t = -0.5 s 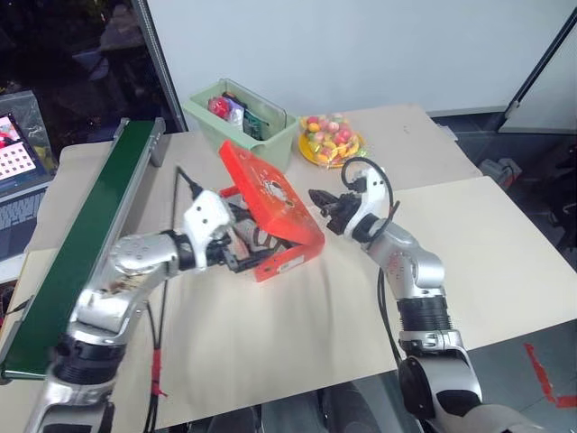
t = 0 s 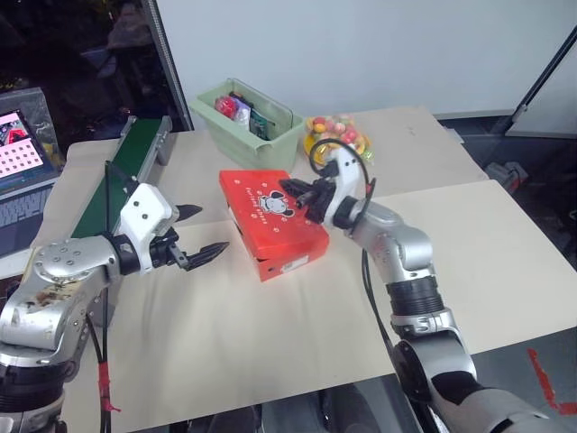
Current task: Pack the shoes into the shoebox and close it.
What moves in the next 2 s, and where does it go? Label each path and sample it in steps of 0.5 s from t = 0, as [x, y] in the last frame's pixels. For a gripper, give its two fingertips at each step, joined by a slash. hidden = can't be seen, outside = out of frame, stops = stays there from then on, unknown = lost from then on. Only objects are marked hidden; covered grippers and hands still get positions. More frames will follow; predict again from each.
red shoebox lid: [270, 212] [258, 222] [255, 218] [254, 219] [249, 223]
left gripper: [203, 208]/[229, 243] [212, 209]/[237, 244] [214, 210]/[241, 244] [215, 215]/[243, 249] [212, 222]/[241, 254]
right gripper: [279, 180]/[280, 184] [254, 231]/[256, 235] [242, 214]/[243, 217] [240, 207]/[241, 211] [232, 211]/[234, 216]

